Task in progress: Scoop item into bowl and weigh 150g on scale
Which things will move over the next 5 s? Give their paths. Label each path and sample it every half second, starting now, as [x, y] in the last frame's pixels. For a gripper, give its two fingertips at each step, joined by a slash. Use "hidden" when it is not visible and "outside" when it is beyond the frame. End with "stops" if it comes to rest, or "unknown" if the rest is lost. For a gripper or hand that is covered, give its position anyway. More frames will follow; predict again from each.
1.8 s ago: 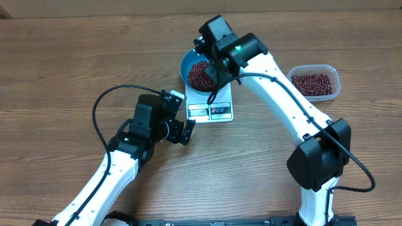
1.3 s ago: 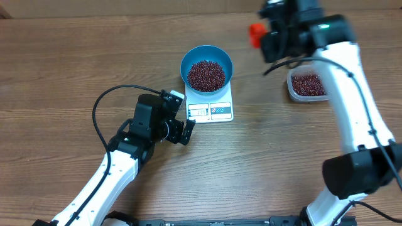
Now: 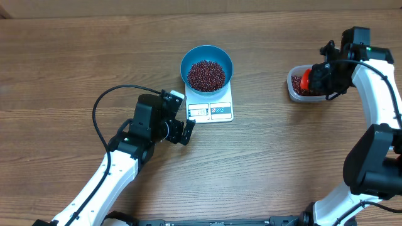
orange scoop with blue handle: [311, 80] [308, 83] [310, 83] [285, 77] [252, 70] [230, 64] [226, 61] [222, 59] [222, 59] [220, 61] [252, 58]
robot's right gripper: [309, 87]/[309, 87] [304, 91]/[304, 91] [304, 91]/[304, 91] [311, 78]/[311, 78] [263, 68]/[263, 68] [225, 74]/[225, 74] [225, 70]/[225, 70] [226, 70]/[226, 70] [226, 70]/[226, 70] [223, 72]/[223, 72] [230, 66]/[230, 66]

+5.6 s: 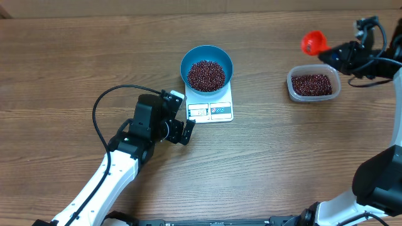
orange scoop with blue handle: [319, 47] hidden hidden [308, 90] [309, 92] stops
robot's right gripper: [321, 58]/[321, 58] [319, 77]/[319, 77] [321, 80]/[321, 80] [304, 82]/[308, 86] [313, 94]/[330, 118] [293, 103]/[322, 113] [297, 94]/[327, 102] [295, 93]/[331, 85] [273, 129]/[305, 116] [276, 132]/[308, 123] [283, 128]/[315, 123]

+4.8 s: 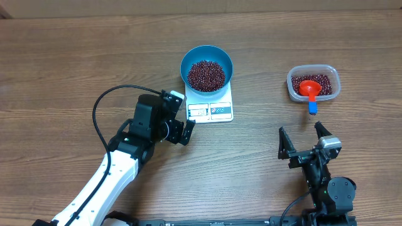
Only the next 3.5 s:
robot's left gripper: [167, 111]/[193, 123] [167, 111]/[193, 123] [151, 101]/[181, 112] [111, 90]/[148, 104] [98, 126]/[135, 128] [100, 132]/[136, 133] stops

